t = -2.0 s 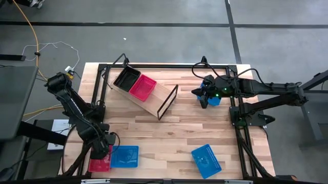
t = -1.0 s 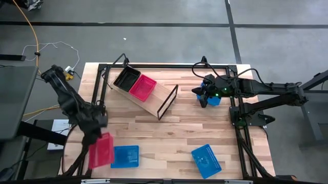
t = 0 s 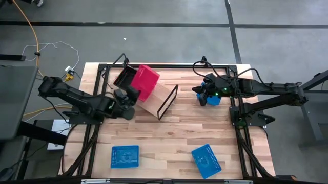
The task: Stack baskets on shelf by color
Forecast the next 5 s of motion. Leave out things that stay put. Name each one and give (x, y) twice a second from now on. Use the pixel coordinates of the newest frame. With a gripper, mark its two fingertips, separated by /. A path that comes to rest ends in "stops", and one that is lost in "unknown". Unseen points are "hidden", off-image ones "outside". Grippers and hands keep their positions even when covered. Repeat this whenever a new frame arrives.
robot's left gripper: (140, 91)/(140, 91) (136, 90)/(136, 90) (136, 92)/(136, 92) (136, 92)/(136, 92) (133, 91)/(136, 89) (130, 80)/(133, 79) (150, 68)/(150, 68) (149, 70)/(149, 70) (148, 74)/(148, 74) (148, 76)/(148, 76) (150, 71)/(150, 71)

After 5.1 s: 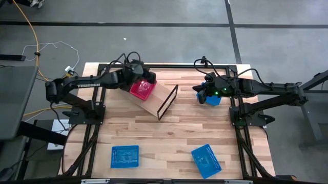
blue plastic basket: (210, 94) (210, 94) (210, 94) (210, 94) (210, 94) (209, 94) (198, 85) (180, 71) (171, 70) (168, 79) (164, 86)
robot's left gripper: (149, 68)/(149, 68) (152, 74)/(152, 74) (150, 73)/(150, 73) (134, 84)/(134, 84) (128, 82)/(128, 82) (128, 82)/(128, 82) (124, 78)/(124, 78) (117, 74)/(117, 74) stops
robot's right gripper: (192, 88)/(192, 88) (192, 88)/(192, 88) (192, 87)/(192, 87) (192, 85)/(193, 85) (214, 98)/(221, 98) (213, 99)/(219, 101) (210, 89)/(210, 89) (201, 56)/(201, 56) (174, 68)/(174, 68) (174, 72)/(174, 72) (169, 77)/(169, 77)

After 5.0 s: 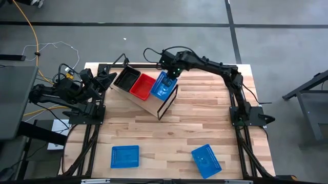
blue plastic basket: (164, 86) (159, 94) (157, 96) stops
robot's left gripper: (117, 74)/(117, 74) (117, 74)/(117, 74) (117, 74)/(117, 74) (117, 74)/(117, 74) (117, 74)/(117, 74) (117, 74)/(117, 74) (120, 77)/(120, 77) (123, 79)/(123, 79) stops
robot's right gripper: (169, 77)/(169, 77) (165, 86)/(165, 86) (164, 88)/(164, 88) (163, 89)/(164, 88) (160, 87)/(163, 83) (174, 88)/(177, 84) (190, 98)/(191, 96) (201, 133)/(204, 132) (222, 165)/(227, 164) (216, 177)/(221, 176) (217, 167)/(223, 166)

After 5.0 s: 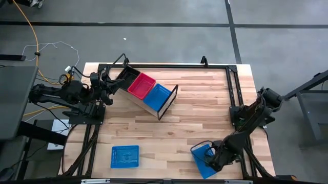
blue plastic basket: (206, 161) (206, 161) (201, 138) (196, 108) (191, 79) (173, 76) (163, 82) (161, 89) (160, 94) (160, 96) (160, 97)
robot's right gripper: (217, 167)/(223, 166) (217, 168)/(222, 168) (219, 166)/(221, 165) (221, 132)/(221, 132) (207, 75)/(207, 75) (176, 63)/(176, 63) (161, 73)/(161, 73) (159, 80)/(159, 80) (159, 83)/(159, 83) (158, 88)/(158, 88) (159, 87)/(159, 87)

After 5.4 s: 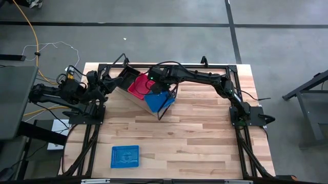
robot's left gripper: (123, 78)/(123, 78) (123, 79)/(123, 79) (123, 79)/(123, 79) (123, 79)/(123, 79) (123, 79)/(123, 79) (128, 75)/(128, 75) (145, 76)/(145, 76) (151, 79)/(151, 79) (153, 83)/(153, 83) (157, 85)/(157, 85) (158, 87)/(158, 87)
robot's right gripper: (160, 87)/(158, 85) (156, 84)/(154, 78) (163, 83)/(163, 77) (184, 90)/(183, 87) (182, 100)/(183, 99) (174, 103)/(174, 102) (173, 98)/(173, 98) (174, 92)/(174, 92) stops

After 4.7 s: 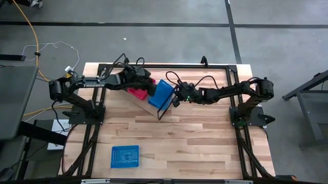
robot's left gripper: (157, 86)/(157, 86) (156, 83)/(156, 83) (157, 88)/(157, 88) (157, 93)/(157, 93) (155, 90)/(155, 90) (144, 80)/(144, 80) (136, 80)/(136, 80) (136, 80)/(136, 80) (135, 85)/(135, 85) (139, 96)/(139, 96) (138, 105)/(137, 107)
robot's right gripper: (173, 92)/(173, 92) (173, 92)/(173, 92) (173, 92)/(173, 92) (173, 92)/(173, 92) (173, 97)/(173, 97) (169, 107)/(169, 107) (163, 107)/(163, 107) (164, 110)/(164, 110) (187, 119)/(187, 119) (192, 103)/(192, 103) (192, 101)/(192, 101)

